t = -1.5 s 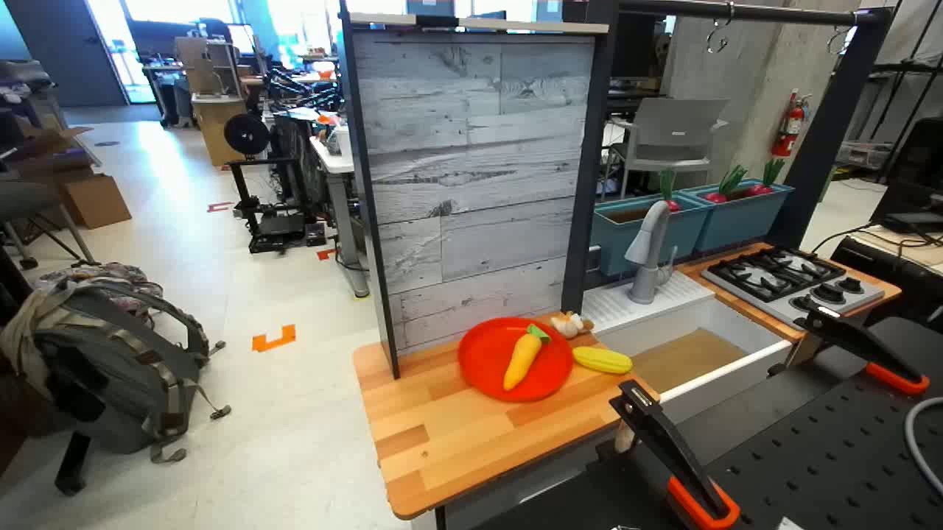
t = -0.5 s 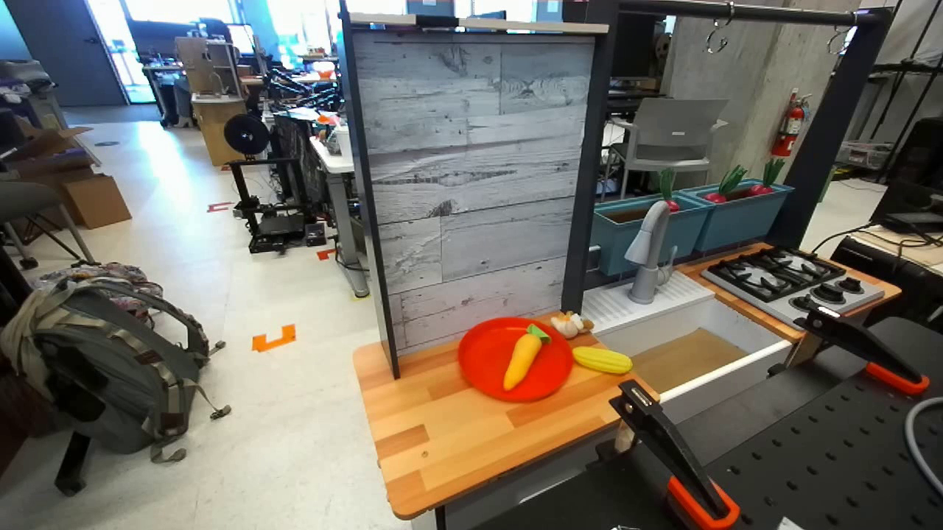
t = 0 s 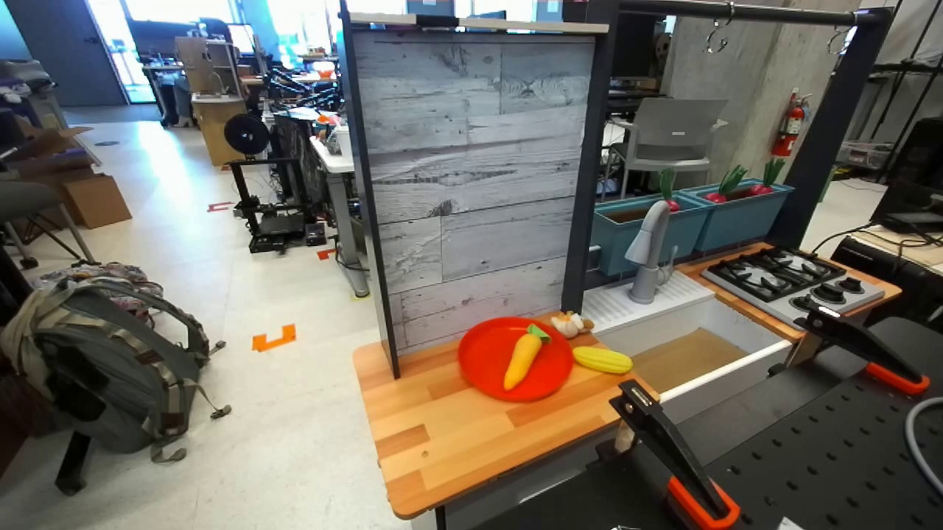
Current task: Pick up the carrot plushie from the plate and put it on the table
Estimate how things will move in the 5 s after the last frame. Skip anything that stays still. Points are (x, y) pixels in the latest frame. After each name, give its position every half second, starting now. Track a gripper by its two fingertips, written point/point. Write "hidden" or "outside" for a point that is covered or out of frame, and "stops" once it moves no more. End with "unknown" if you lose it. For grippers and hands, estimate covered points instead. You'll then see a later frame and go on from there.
gripper: outside (735, 99)/(687, 106) (669, 168)/(632, 184) (597, 236)/(566, 247) (572, 281)/(542, 291) (565, 311)/(533, 325) (551, 322)/(516, 337) (552, 336)/(517, 353) (553, 347)/(530, 364) (547, 356)/(543, 360) (539, 349)/(534, 354)

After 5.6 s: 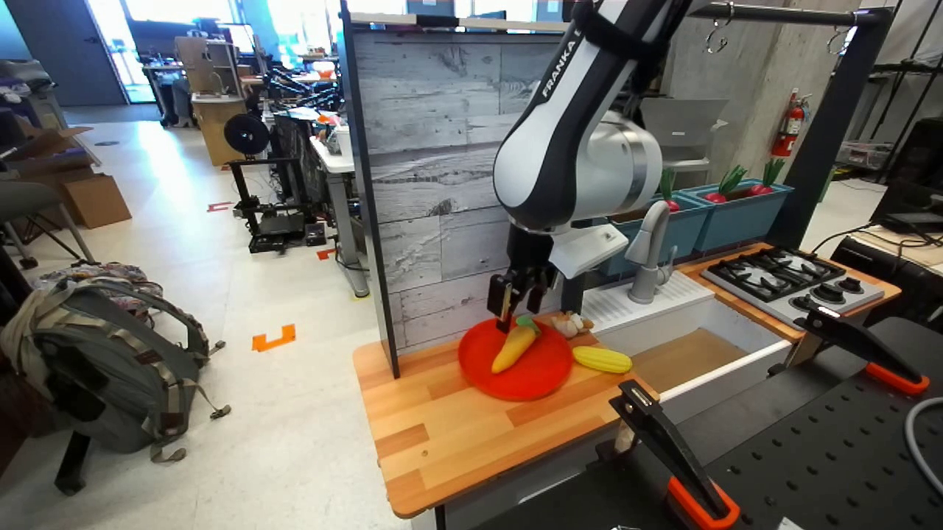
orange carrot plushie: (516, 343) (516, 343) (516, 343) (516, 343) (516, 342) (515, 332) (509, 317) (502, 303) (493, 308) (471, 333) (458, 365)
gripper: (531, 312)/(504, 330) (534, 308)/(500, 329) (541, 318)/(506, 338) (543, 327)/(508, 349) (534, 344)/(514, 358) (526, 351)/(523, 353) (521, 343)/(518, 345) (510, 319)/(507, 321) (505, 325)/(503, 328) (485, 350)/(483, 353) (475, 376)/(474, 380)

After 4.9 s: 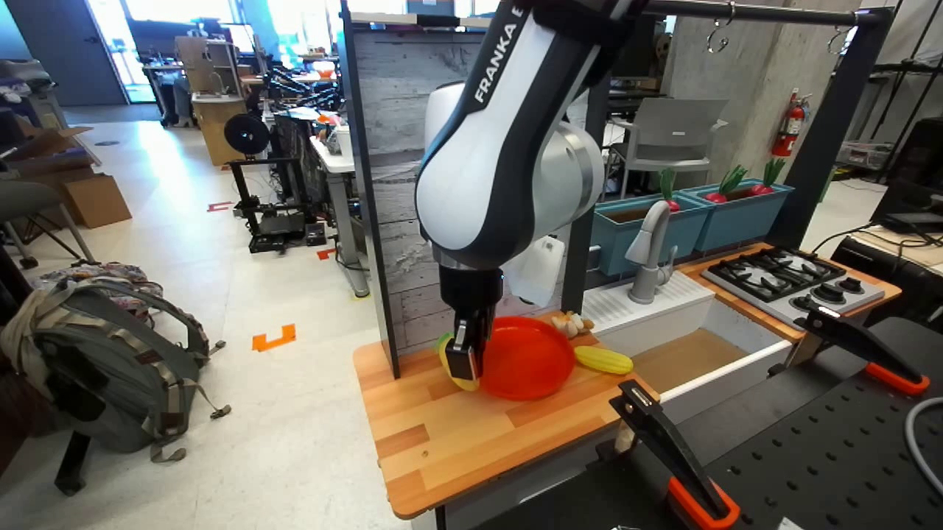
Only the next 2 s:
orange carrot plushie: (457, 362) (463, 385) (465, 399) stops
gripper: (475, 374)/(474, 377) (484, 397)/(483, 401) (489, 391)/(482, 413) (482, 371)/(467, 412) (456, 335)/(439, 375)

